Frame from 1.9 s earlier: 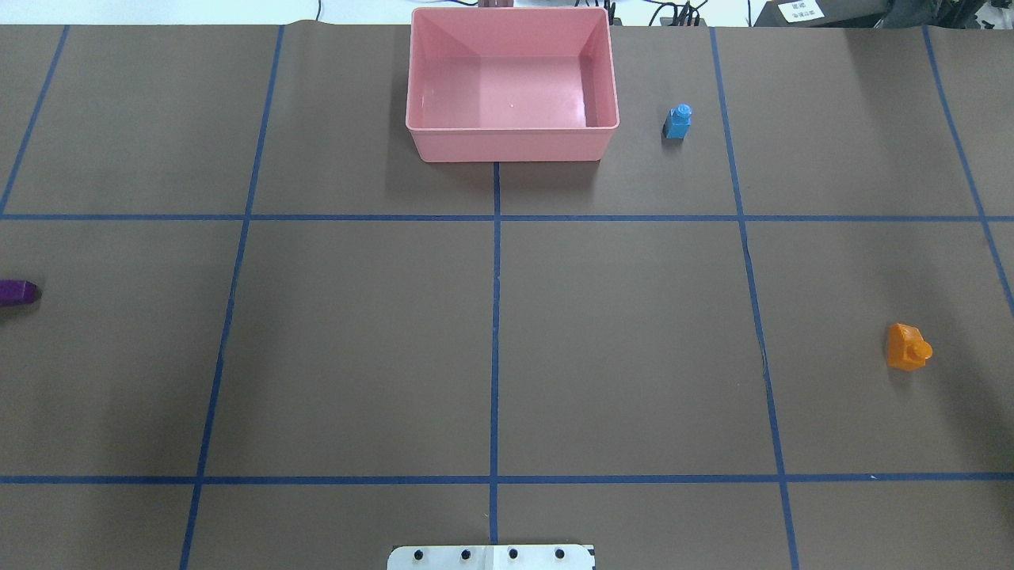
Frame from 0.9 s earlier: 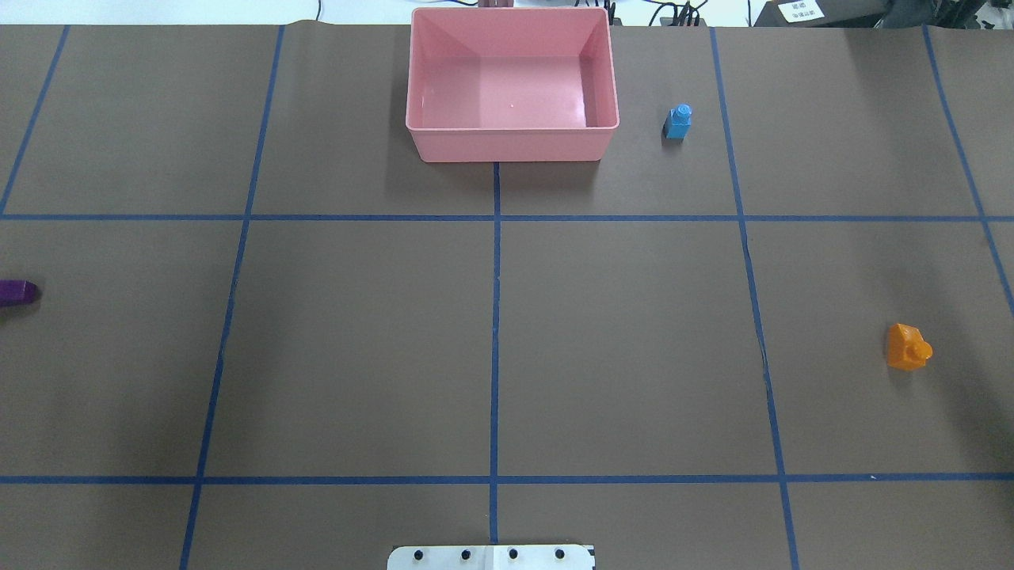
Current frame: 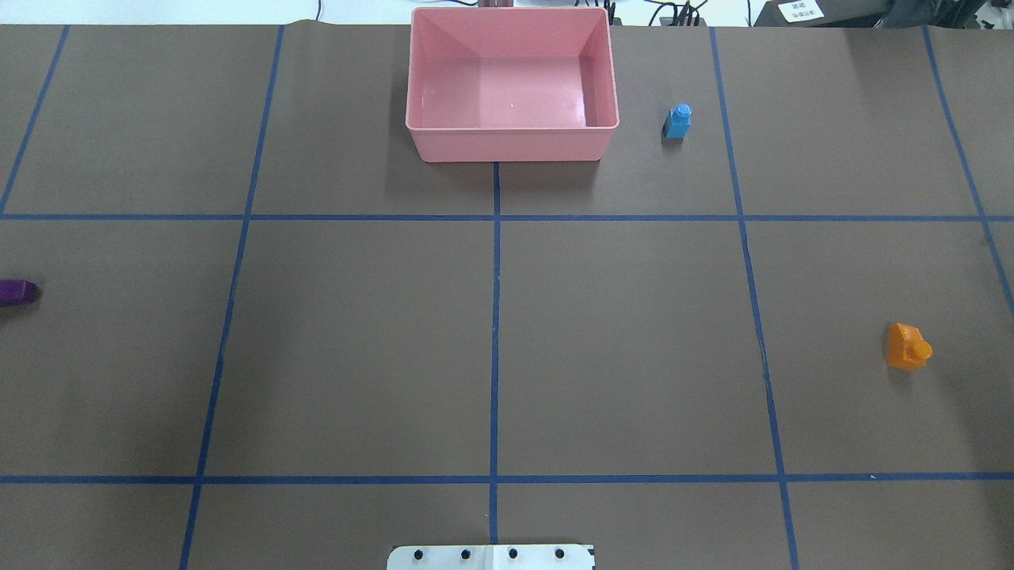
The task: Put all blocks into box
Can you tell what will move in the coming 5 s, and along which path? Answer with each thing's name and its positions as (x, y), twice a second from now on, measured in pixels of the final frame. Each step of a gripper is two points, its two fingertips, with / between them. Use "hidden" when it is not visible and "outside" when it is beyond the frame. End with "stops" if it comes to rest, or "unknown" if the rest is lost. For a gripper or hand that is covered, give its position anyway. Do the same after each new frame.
green block: hidden hidden hidden hidden hidden hidden hidden (1003, 203) (858, 134) (665, 75) (587, 66)
robot's left gripper: outside outside outside outside outside outside outside outside outside (0, 332)/(39, 374) (7, 395)/(35, 448)
robot's right gripper: outside outside outside outside outside outside outside outside (850, 138)/(872, 137) (639, 75)/(661, 77) (573, 70)/(594, 73)

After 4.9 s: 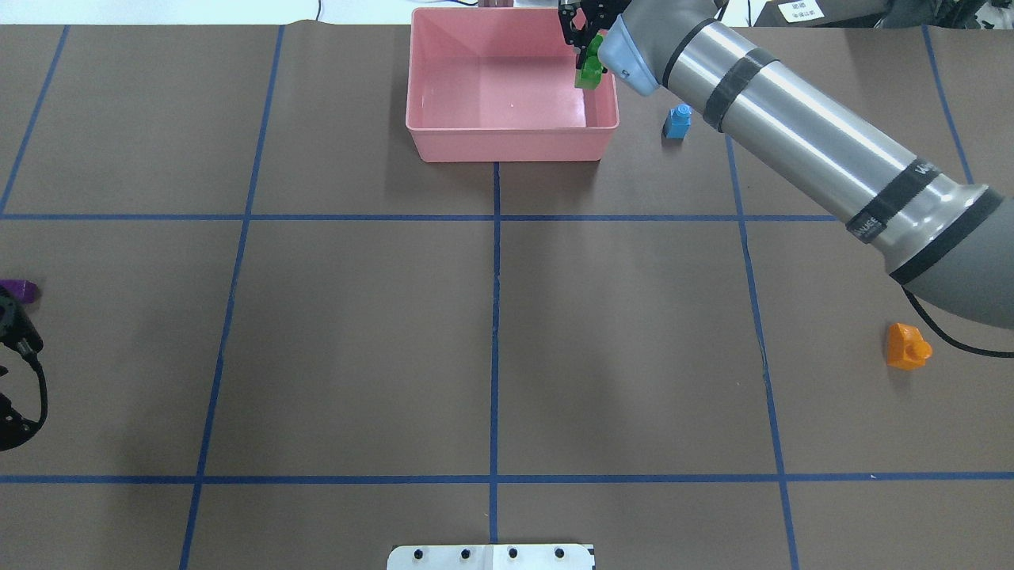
green block: (591, 62) (573, 81) (556, 101) (548, 109) stops
long blue block: hidden hidden hidden hidden hidden hidden hidden hidden hidden (124, 347) (206, 197)
robot's left gripper: (11, 380)/(40, 431) outside/(0, 509) outside outside outside outside outside outside (10, 525)/(25, 538) (118, 349)/(134, 357) (196, 193)/(216, 198)
robot's right gripper: (581, 69)/(602, 72) (554, 79)/(577, 82) (535, 59)/(590, 66) (567, 60)/(624, 68) (595, 73)/(652, 82) (610, 82)/(666, 90) (644, 85)/(700, 95) (727, 123)/(782, 132) (823, 196)/(878, 203) (900, 280)/(959, 290) (890, 312)/(947, 323)

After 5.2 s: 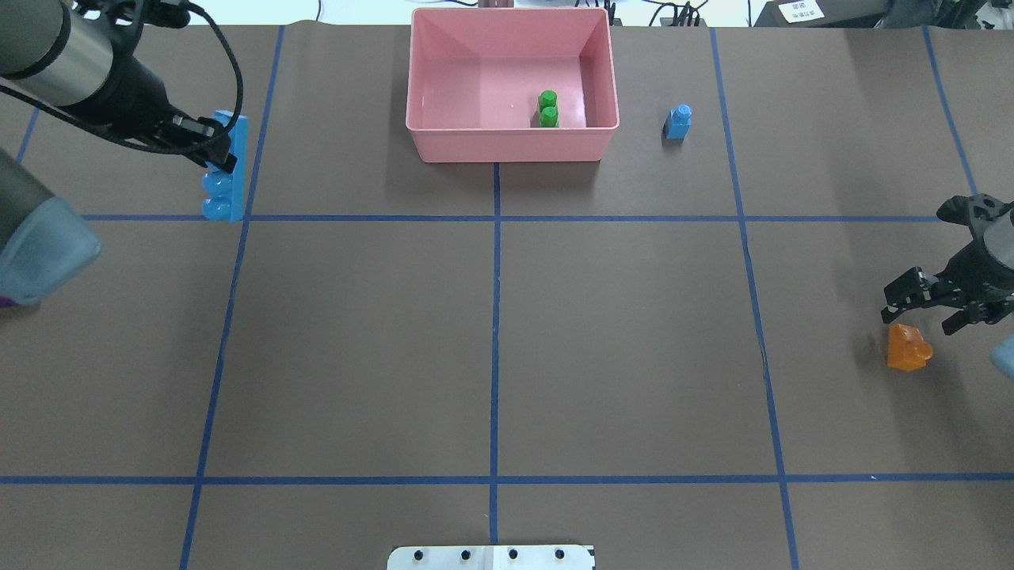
long blue block: (225, 166) (321, 86) (418, 40) (459, 56) (452, 89) stops
orange block: (908, 347) (905, 347) (887, 345) (830, 286) (718, 124) (634, 102) (553, 91) (482, 109) stops
purple block: (16, 293) (16, 293) hidden hidden hidden hidden (16, 293) (16, 293) (15, 292) (13, 291) (32, 263)
robot's left gripper: (216, 168)/(236, 172) (312, 77)/(333, 78) (412, 16)/(433, 16) (447, 35)/(471, 36) (364, 37)/(422, 40) (184, 82)/(234, 104) (37, 181)/(71, 220) outside outside outside (25, 272)/(29, 290)
robot's right gripper: (885, 319)/(942, 329) (871, 335)/(929, 348) (873, 346)/(904, 355) (819, 287)/(840, 293) (704, 121)/(725, 129) (598, 45)/(618, 55) (535, 65)/(554, 76) (506, 59)/(556, 86) (505, 55)/(556, 82) (525, 35)/(575, 64) (589, 28)/(640, 53)

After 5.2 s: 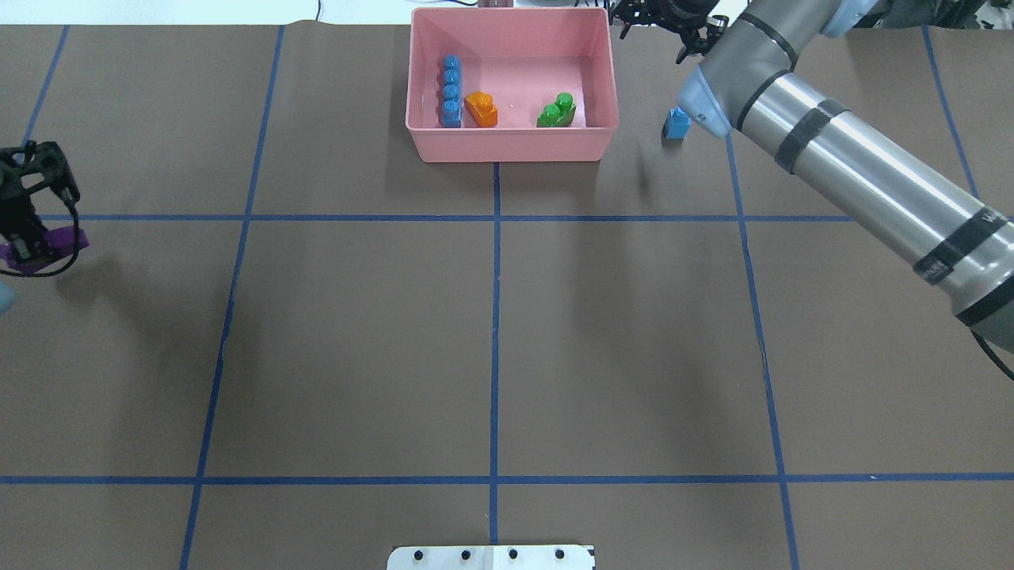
purple block: (44, 247) (144, 164) (249, 90) (364, 60) (419, 72) (450, 105) (441, 109) stops
small blue block: (678, 122) (678, 122) (677, 122) (670, 118) (658, 78) (611, 20) (564, 42) (528, 59) stops
robot's left gripper: (54, 248)/(60, 266) (151, 163)/(165, 177) (249, 87)/(269, 95) (357, 56)/(379, 60) (417, 64)/(439, 68) (434, 73)/(468, 80) (372, 43)/(427, 49) (204, 47)/(257, 62) (22, 80)/(77, 99) outside outside
robot's right gripper: (623, 38)/(674, 60) (675, 98)/(726, 111) (659, 123)/(709, 132) (651, 117)/(683, 120) (654, 72)/(674, 73) (598, 17)/(619, 20) (545, 43)/(588, 51) (578, 69)/(635, 81) (737, 94)/(800, 106) (961, 178)/outside outside

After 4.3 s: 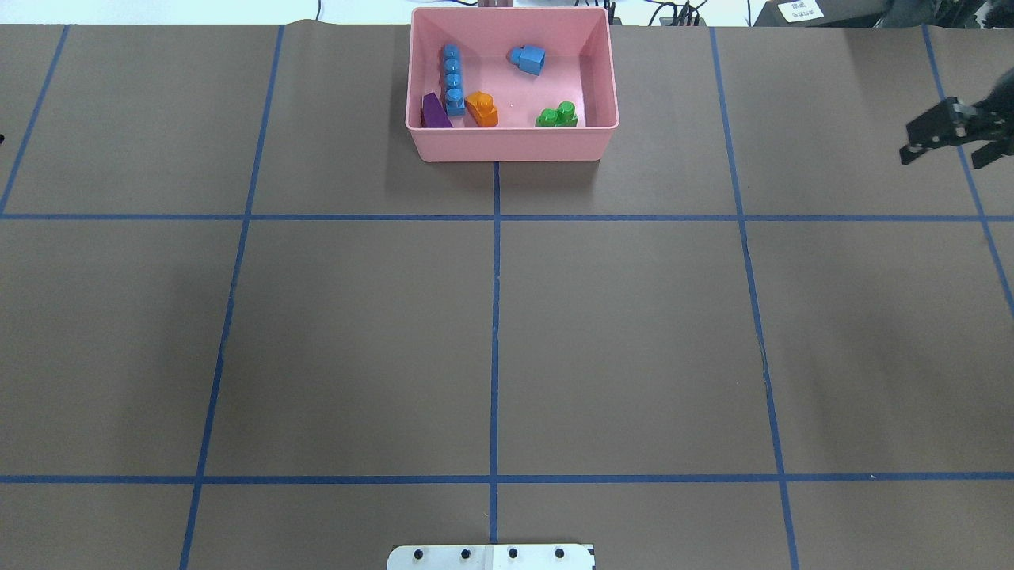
robot's left gripper: outside/(8, 149) outside outside outside outside outside outside outside outside outside outside
robot's right gripper: (900, 158)/(967, 161) outside outside outside outside outside outside outside stops

